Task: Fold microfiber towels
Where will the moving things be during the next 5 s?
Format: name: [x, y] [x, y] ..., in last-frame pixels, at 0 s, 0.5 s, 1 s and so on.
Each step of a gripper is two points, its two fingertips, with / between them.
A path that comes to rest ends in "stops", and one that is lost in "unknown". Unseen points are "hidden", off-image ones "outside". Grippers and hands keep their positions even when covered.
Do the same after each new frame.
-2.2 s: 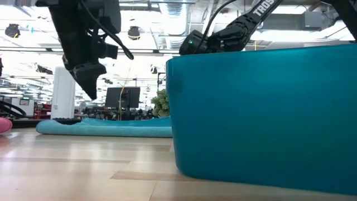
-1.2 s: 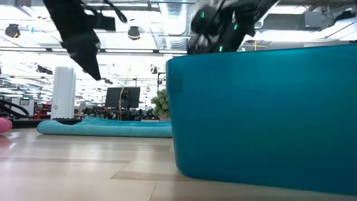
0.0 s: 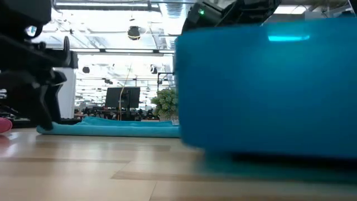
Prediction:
light blue microfiber towel: [118, 128] [119, 128] [120, 125] [128, 118] [132, 116] [134, 118] [133, 121] [135, 125] stops
teal plastic bin: [271, 90] [289, 115] [289, 118] stops
robot's left gripper: [59, 122]/[50, 128] [56, 129]/[46, 137] [45, 131]/[44, 132] [66, 104]/[66, 104] [81, 103]/[80, 103] [90, 107]/[90, 107] [90, 106]/[90, 107] [87, 106]/[86, 111] [89, 99]/[90, 103] [108, 109]/[108, 109] [94, 123]/[94, 123]
robot's right gripper: [193, 137]/[191, 133] [197, 141]/[195, 137] [197, 136]/[197, 136] [191, 107]/[191, 106] [192, 111]/[193, 111] [192, 115]/[192, 115] [195, 123]/[196, 122] [192, 120]/[194, 119] [188, 107]/[191, 107] [185, 113]/[188, 112] [190, 131]/[193, 130]

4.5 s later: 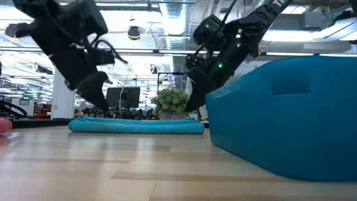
light blue microfiber towel: [136, 126] [137, 126] [138, 127] [141, 127] [145, 127] [147, 127] [148, 127] [150, 127] [161, 126] [171, 123] [178, 120]
robot's left gripper: [108, 109]/[108, 109] [94, 123]/[94, 123] [95, 124]/[95, 124] [144, 84]/[144, 84] [139, 130]/[139, 130] [139, 134]/[139, 134] [142, 132]/[142, 132] [143, 132]/[143, 132] [160, 133]/[160, 133] [176, 132]/[176, 132] [182, 125]/[182, 125]
robot's right gripper: [185, 113]/[188, 112] [190, 131]/[193, 130] [188, 108]/[191, 109] [200, 112]/[209, 115] [199, 119]/[210, 123] [200, 134]/[212, 138] [197, 133]/[206, 137] [200, 134]/[202, 134] [200, 127]/[201, 127] [211, 112]/[212, 113] [209, 104]/[210, 105]

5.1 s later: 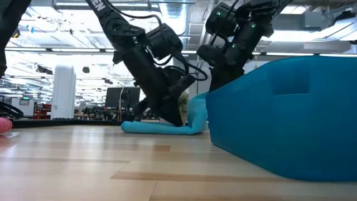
light blue microfiber towel: [178, 120] [177, 118] [169, 116] [164, 114] [164, 114] [164, 114] [165, 114] [165, 114] [170, 114] [176, 114] [176, 116]
robot's left gripper: [180, 125]/[180, 125] [162, 119]/[162, 119] [133, 102]/[133, 102] [121, 126]/[121, 126] [136, 132]/[136, 132] [152, 132]/[152, 132] [157, 108]/[157, 108] [129, 112]/[129, 112] [124, 126]/[124, 126] [143, 131]/[143, 131] [153, 131]/[153, 131]
robot's right gripper: [208, 102]/[209, 103] [204, 100]/[205, 100] [194, 91]/[195, 92] [191, 89]/[193, 90] [191, 89]/[192, 90] [188, 85]/[189, 87] [189, 87]/[191, 89] [190, 88]/[192, 89] [189, 87]/[191, 88] [189, 87]/[190, 88] [179, 99]/[180, 100]

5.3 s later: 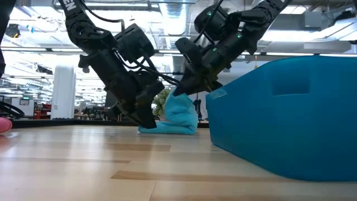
light blue microfiber towel: [174, 118] [174, 121] [175, 122] [176, 122] [174, 123] [170, 123] [167, 124] [164, 124] [161, 125] [157, 125] [155, 124]
robot's left gripper: [155, 130]/[155, 130] [157, 129]/[157, 129] [157, 129]/[157, 129] [164, 125]/[164, 125] [141, 115]/[141, 115] [169, 76]/[169, 76] [157, 113]/[157, 113] [139, 127]/[139, 127] [150, 84]/[150, 84] [158, 116]/[158, 116] [146, 131]/[146, 131]
robot's right gripper: [174, 97]/[175, 98] [170, 92]/[175, 98] [174, 90]/[183, 98] [188, 113]/[199, 116] [182, 130]/[193, 133] [176, 117]/[188, 121] [190, 110]/[201, 112] [186, 125]/[197, 126] [184, 107]/[193, 109] [187, 114]/[199, 119] [179, 113]/[193, 121]

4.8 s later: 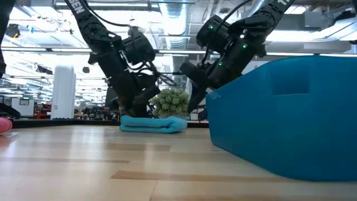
light blue microfiber towel: [153, 124] [158, 124] [159, 124] [159, 125] [159, 125] [160, 125] [169, 125] [178, 100] [210, 47] [293, 21] [317, 66]
robot's left gripper: [148, 125]/[148, 125] [149, 133]/[149, 133] [148, 134]/[148, 134] [153, 102]/[153, 102] [128, 90]/[133, 86] [130, 130]/[147, 118] [149, 137]/[158, 130] [169, 98]/[169, 98] [187, 27]/[188, 27] outside [310, 60]/[313, 57]
robot's right gripper: [186, 114]/[200, 121] [176, 122]/[189, 131] [179, 127]/[193, 135] [183, 125]/[196, 132] [181, 124]/[194, 131] [181, 122]/[194, 129] [185, 124]/[198, 130] [236, 78]/[243, 82] [269, 21]/[273, 31] [283, 3]/[284, 16] outside/[291, 9]

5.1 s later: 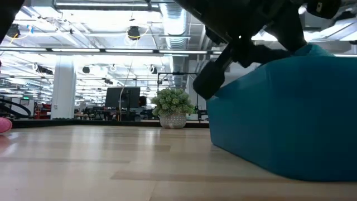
light blue microfiber towel: [318, 78] [326, 84] hidden hidden hidden hidden hidden hidden hidden hidden hidden
robot's left gripper: [308, 72]/[313, 68] [304, 77]/[332, 49] [258, 41]/[288, 10] [243, 50]/[262, 31] [224, 76]/[233, 69] [227, 82]/[233, 76] [258, 100]/[267, 95] [263, 112]/[273, 109] [268, 107]/[279, 104] [274, 126]/[285, 124] [281, 118]/[282, 118]
robot's right gripper: outside/[292, 8] outside/[291, 11] outside/[294, 11] [301, 50]/[306, 54] [303, 72]/[309, 72] [299, 63]/[305, 65] [296, 61]/[302, 64] stops

